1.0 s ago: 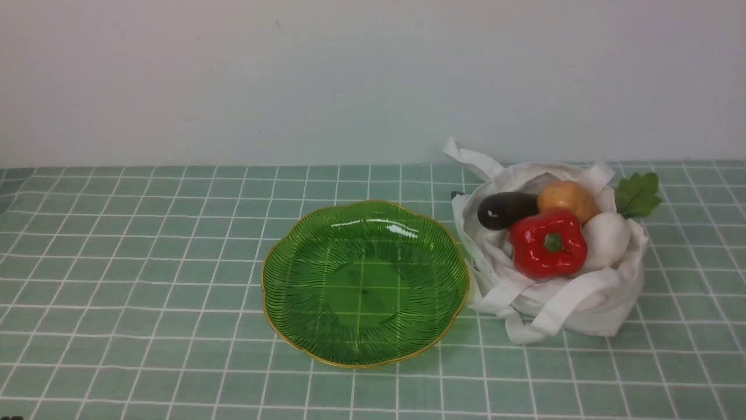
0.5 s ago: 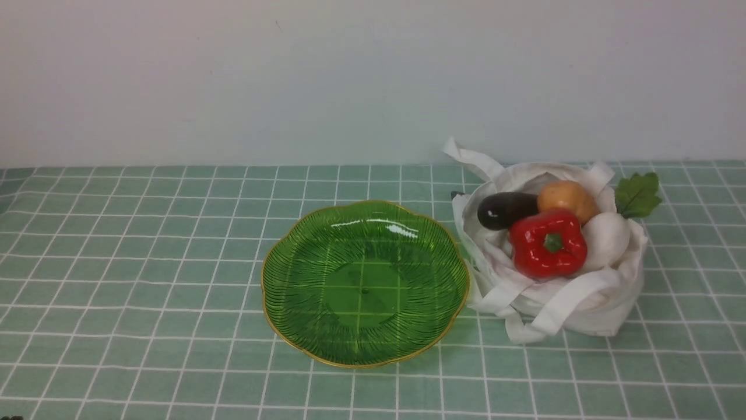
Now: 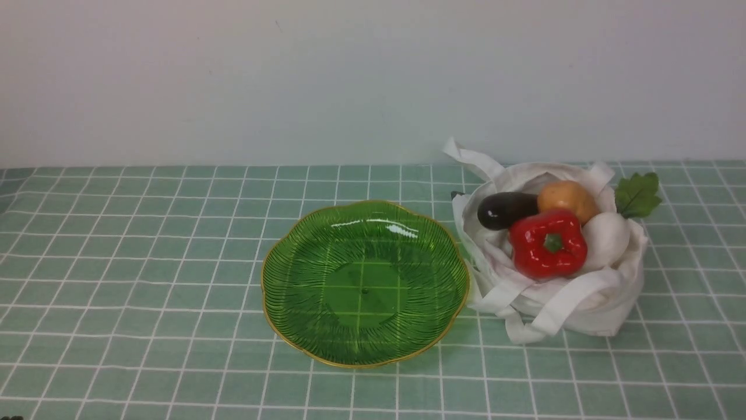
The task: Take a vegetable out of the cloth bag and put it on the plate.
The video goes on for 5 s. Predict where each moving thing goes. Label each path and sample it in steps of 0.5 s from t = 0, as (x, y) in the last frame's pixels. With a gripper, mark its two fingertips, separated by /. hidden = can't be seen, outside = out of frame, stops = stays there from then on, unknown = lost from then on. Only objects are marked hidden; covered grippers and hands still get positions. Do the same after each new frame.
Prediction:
red bell pepper: (548, 244) (548, 244) (548, 244) (548, 244) (548, 244) (548, 244) (547, 242) (541, 236) (536, 229) (453, 235) (366, 246)
robot's right gripper: outside outside outside outside (701, 308)/(709, 308) (574, 242)/(629, 235) (545, 247)/(594, 239) (559, 258)/(573, 254) (568, 255)/(570, 255) (531, 239)/(533, 239) (396, 271)/(402, 268)

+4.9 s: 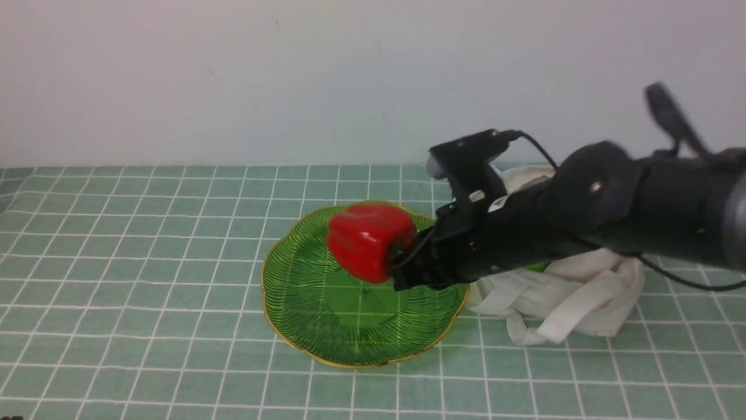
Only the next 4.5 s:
red bell pepper: (371, 243) (346, 259) (346, 244) (346, 238) stops
robot's right gripper: (405, 264)/(408, 263) (379, 272)/(418, 253) (462, 194)/(489, 166) outside outside outside outside outside stops

